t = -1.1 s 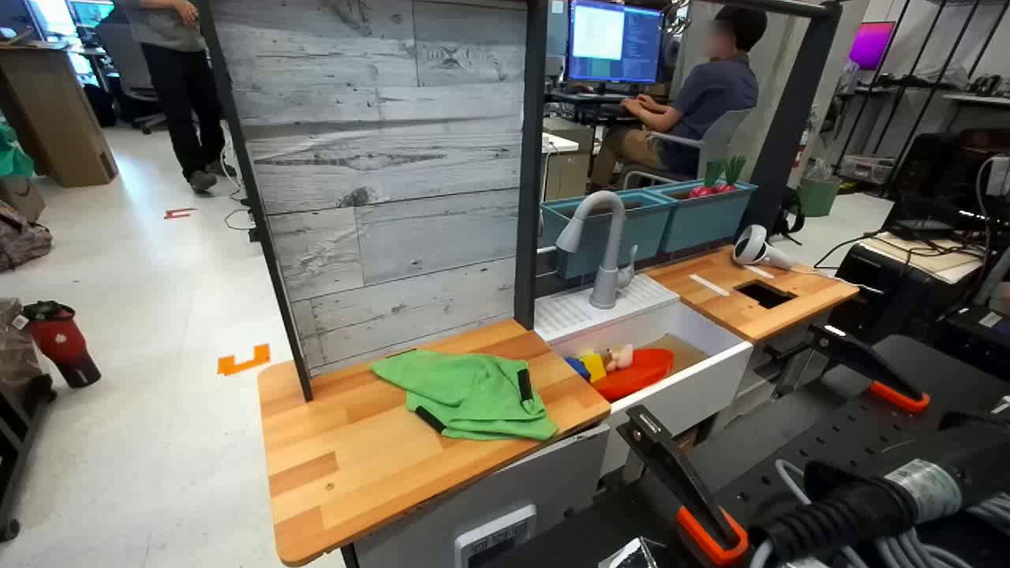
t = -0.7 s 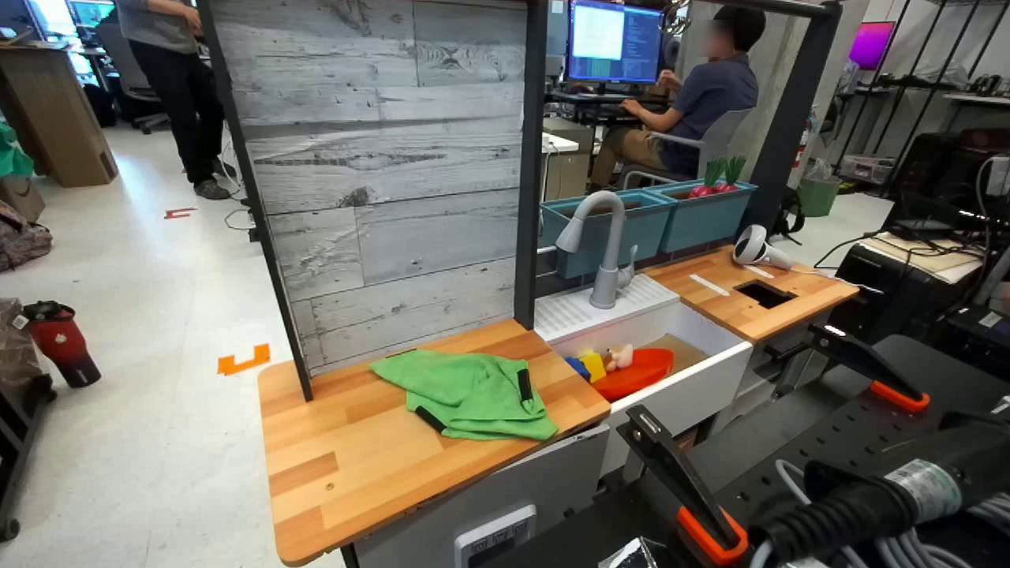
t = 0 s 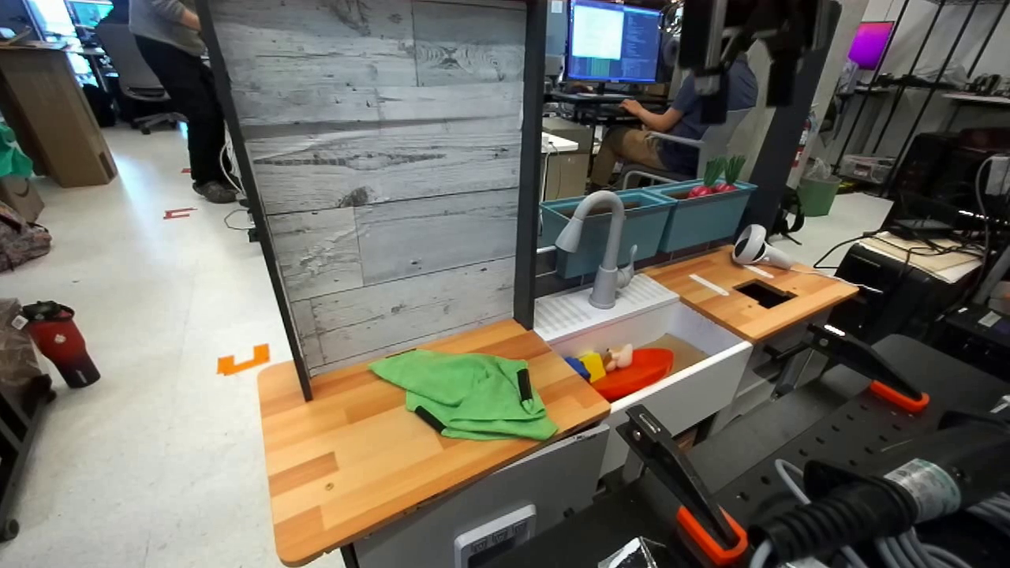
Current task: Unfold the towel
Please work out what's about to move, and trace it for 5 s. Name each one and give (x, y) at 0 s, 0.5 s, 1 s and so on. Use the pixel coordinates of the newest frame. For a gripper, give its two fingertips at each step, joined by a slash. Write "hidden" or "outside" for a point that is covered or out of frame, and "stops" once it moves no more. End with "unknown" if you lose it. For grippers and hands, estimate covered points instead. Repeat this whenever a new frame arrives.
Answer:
green towel: (470, 393) (470, 393) (470, 393) (470, 393) (470, 393) (470, 393) (471, 393) (473, 392) (487, 385) (522, 366) (552, 341)
gripper: (780, 106)/(719, 123) (681, 250)/(624, 272) (680, 243)/(623, 263) (631, 280)/(575, 300) (579, 315)/(523, 334) (563, 340)/(509, 360) (545, 360)/(502, 378) (529, 373)/(516, 378) (537, 362)/(535, 362) (561, 309)/(559, 310) (558, 248)/(556, 248)

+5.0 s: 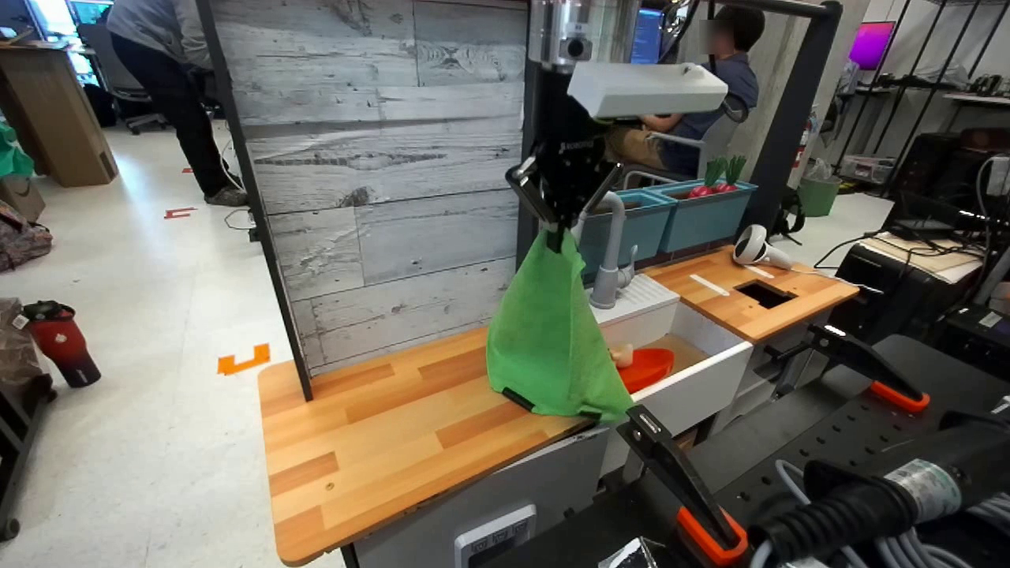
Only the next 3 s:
green towel: (552, 341) (505, 348) (500, 388) (502, 393) (505, 399) (506, 404) (498, 407)
gripper: (558, 248)/(556, 248) (506, 252)/(504, 252) (474, 308)/(472, 309) (497, 328)/(496, 329) (548, 368)/(547, 368) (570, 382)/(547, 393) (568, 352)/(517, 376)

